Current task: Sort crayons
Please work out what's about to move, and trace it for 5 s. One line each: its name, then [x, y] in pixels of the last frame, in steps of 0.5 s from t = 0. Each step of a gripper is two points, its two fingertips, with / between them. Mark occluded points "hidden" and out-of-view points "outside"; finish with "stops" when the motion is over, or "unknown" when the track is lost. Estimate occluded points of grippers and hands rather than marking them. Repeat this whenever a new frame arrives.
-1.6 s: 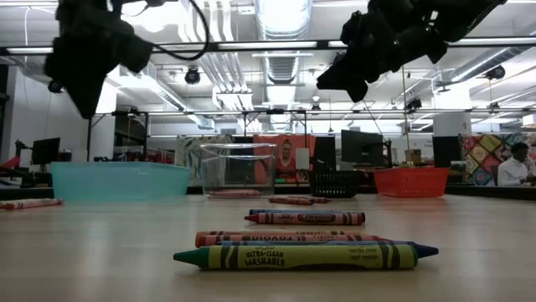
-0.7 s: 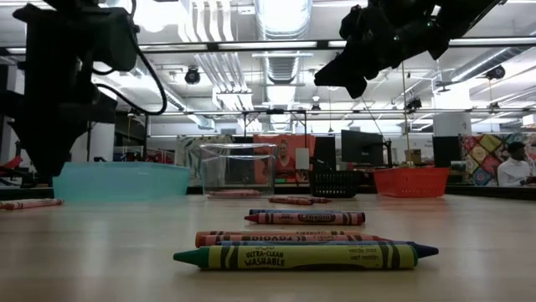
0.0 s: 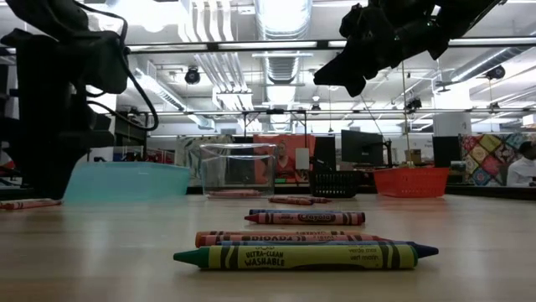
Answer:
red crayon: [33, 204] [38, 204] [42, 204] [102, 172] [162, 140] [223, 107] [239, 145] [243, 165] [240, 184] [238, 190] [237, 192]
robot's left gripper: [44, 196]/[54, 198] [45, 206]/[56, 208] [55, 207]/[57, 207] [99, 172]/[99, 172] [191, 96]/[191, 96] [229, 104]/[229, 104] [240, 144]/[240, 144] [242, 160]/[243, 160] [242, 160]/[244, 161] [248, 120]/[250, 120] [240, 75]/[242, 72]
robot's right gripper: [314, 77]/[313, 80] [314, 77]/[313, 80] [314, 78]/[313, 82] [315, 80]/[314, 84] [323, 92]/[322, 95] [330, 85]/[329, 89] [345, 34]/[342, 41] [345, 36]/[342, 43] [339, 44]/[338, 50] [327, 75]/[328, 81] [327, 119]/[328, 123]

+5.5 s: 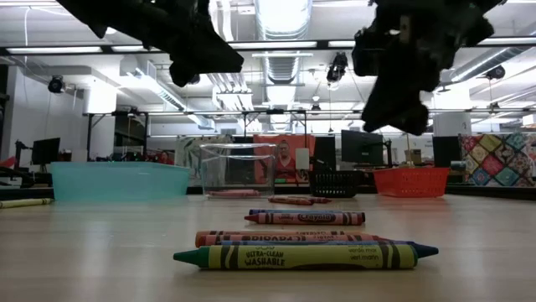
green crayon: hidden hidden hidden hidden hidden hidden hidden [335, 108] [333, 125] [330, 152] [329, 168]
robot's left gripper: [239, 68]/[241, 62] [238, 71]/[240, 65] [235, 49]/[235, 40] [234, 51]/[235, 43] [234, 50]/[235, 42] [234, 50]/[235, 42] [234, 50]/[235, 42] [234, 51]/[235, 43] stops
robot's right gripper: [364, 120]/[365, 127] [460, 104]/[459, 116] outside outside outside outside outside [387, 112]/[387, 112] [314, 118]/[314, 118] [312, 154]/[312, 154] [332, 166]/[332, 166]

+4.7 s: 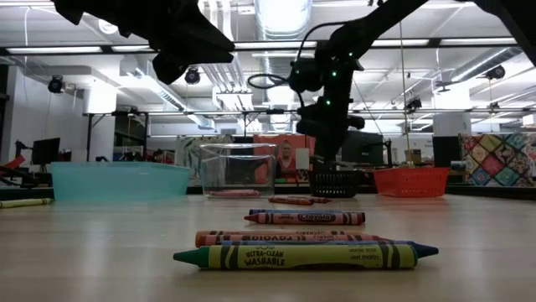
green crayon: [329, 163] [330, 172] [330, 179] hidden hidden hidden hidden hidden hidden hidden hidden
robot's left gripper: [230, 57]/[231, 50] [232, 51]/[233, 43] [232, 51]/[233, 43] [223, 70]/[224, 63] [164, 111]/[168, 106] [66, 142]/[73, 136] outside outside outside outside outside
robot's right gripper: [328, 161]/[328, 161] [331, 166]/[331, 166] [326, 167]/[331, 165] [321, 137]/[325, 137] [313, 90]/[316, 91] [308, 80]/[311, 81] [307, 78]/[309, 79] [307, 78]/[308, 79] [308, 81]/[310, 82] stops

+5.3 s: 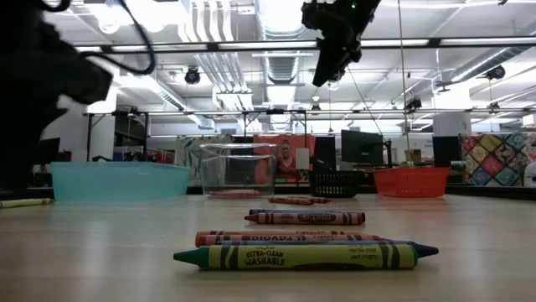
red crayon: hidden [147, 136] [176, 141] [207, 146] [238, 151] [237, 185] [234, 192] stops
robot's left gripper: [16, 189]/[16, 189] [166, 127]/[166, 127] [228, 114]/[228, 114] [251, 95]/[251, 95] [255, 140]/[255, 140] [253, 157]/[254, 157] [258, 140]/[260, 141] [263, 92]/[265, 91] [238, 58]/[238, 55] [229, 70]/[227, 67] [253, 111]/[250, 108]
robot's right gripper: [315, 85]/[316, 85] [341, 82]/[341, 83] [352, 66]/[352, 68] [351, 74]/[352, 76] [352, 77]/[353, 79] [357, 86]/[358, 88] [351, 89]/[352, 91] [336, 97]/[338, 99] [324, 109]/[326, 111] [329, 117]/[330, 119] [350, 109]/[348, 112]

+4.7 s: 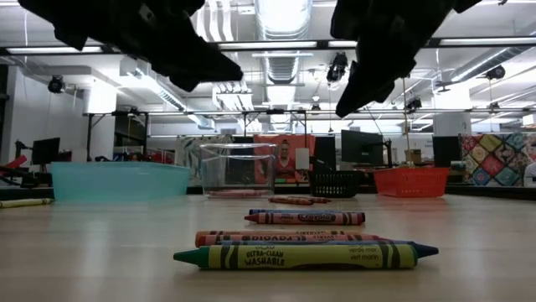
blue crayon: [296, 213] [296, 213] [296, 213] [296, 213] [296, 213] [294, 205] [292, 197] [276, 173] [209, 79] [151, 105] hidden
robot's left gripper: [239, 75]/[237, 72] [265, 140]/[260, 138] [270, 187]/[264, 188] [269, 204]/[262, 204] [265, 208]/[258, 210] [269, 213]/[264, 214] [267, 214]/[266, 214] [247, 174]/[247, 174] [185, 80]/[185, 80] [139, 102]/[139, 102] [126, 149]/[126, 149]
robot's right gripper: [339, 111]/[339, 114] [352, 111]/[350, 114] [352, 130]/[350, 133] [352, 131]/[350, 134] [353, 132]/[351, 135] stops

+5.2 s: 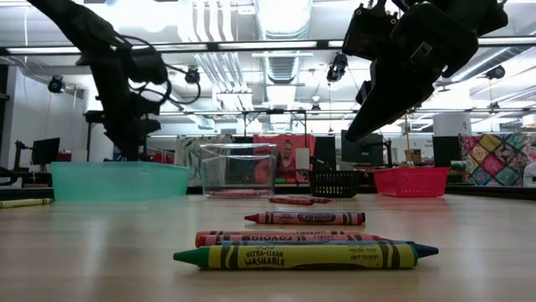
robot's left gripper: [131, 160]/[131, 160] [125, 165]/[129, 167] [152, 133]/[156, 132] [178, 72]/[180, 68] [143, 82]/[145, 74] [23, 138]/[29, 130] outside outside outside outside [5, 153]/[6, 153]
robot's right gripper: [350, 137]/[349, 139] [350, 137]/[348, 139] [335, 135]/[335, 137] [309, 117]/[311, 120] [307, 111]/[308, 114] [310, 114]/[311, 116] [310, 114]/[311, 116] [310, 114]/[311, 117] [312, 112]/[312, 115] [316, 108]/[316, 111] [327, 119]/[326, 121]

